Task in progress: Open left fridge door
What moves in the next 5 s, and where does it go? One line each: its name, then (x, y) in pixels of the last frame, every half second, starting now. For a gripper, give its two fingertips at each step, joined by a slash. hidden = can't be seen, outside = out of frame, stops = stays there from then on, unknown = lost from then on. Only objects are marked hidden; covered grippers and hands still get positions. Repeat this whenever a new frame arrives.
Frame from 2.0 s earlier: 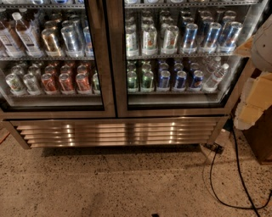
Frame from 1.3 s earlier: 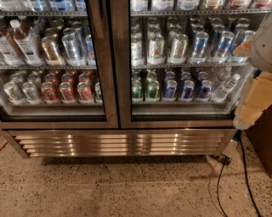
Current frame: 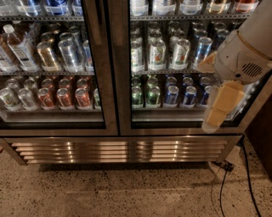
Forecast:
robot gripper: (197, 68)/(207, 131) (183, 72)/(196, 130) (174, 70)/(189, 126) (172, 72)/(191, 126) (166, 75)/(197, 126) (167, 72)/(194, 127) (168, 69)/(190, 127) (171, 66)/(187, 128) (169, 66)/(186, 128) (165, 66)/(187, 128) (161, 65)/(189, 127)

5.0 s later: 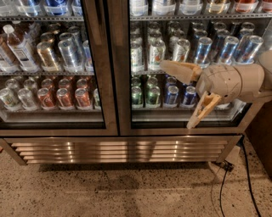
steel-framed glass fridge door: (56, 68) (56, 68) (56, 68) (56, 68) (56, 68) (56, 68) (56, 68) (56, 68) (56, 68) (56, 68) (66, 66)
robot gripper: (161, 65)/(189, 127) (157, 47)/(186, 114) (156, 43)/(184, 109) (156, 46)/(183, 107) (156, 49)/(181, 106) (155, 49)/(180, 107) (154, 37)/(174, 89) (151, 25)/(169, 71) (142, 29)/(169, 70) (142, 28)/(166, 70) (146, 26)/(161, 71)

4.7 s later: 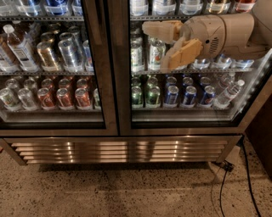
steel-framed glass fridge door: (56, 68) (72, 65) (76, 68) (75, 72) (76, 69) (82, 68) (89, 67) (89, 67) (87, 66) (84, 64) (84, 62)
robot gripper: (143, 27)/(163, 71) (147, 25)/(161, 71) (146, 27)/(159, 70) (144, 28)/(159, 70) (145, 25)/(157, 70) (143, 22)/(153, 62) (141, 20)/(149, 54) (140, 20)/(145, 51) (139, 23)/(140, 43) (136, 27)/(137, 34) (135, 28)/(136, 31)

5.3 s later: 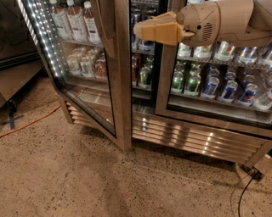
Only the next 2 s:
steel-framed glass fridge door: (84, 61) (93, 65) (101, 70) (93, 66) (51, 53)

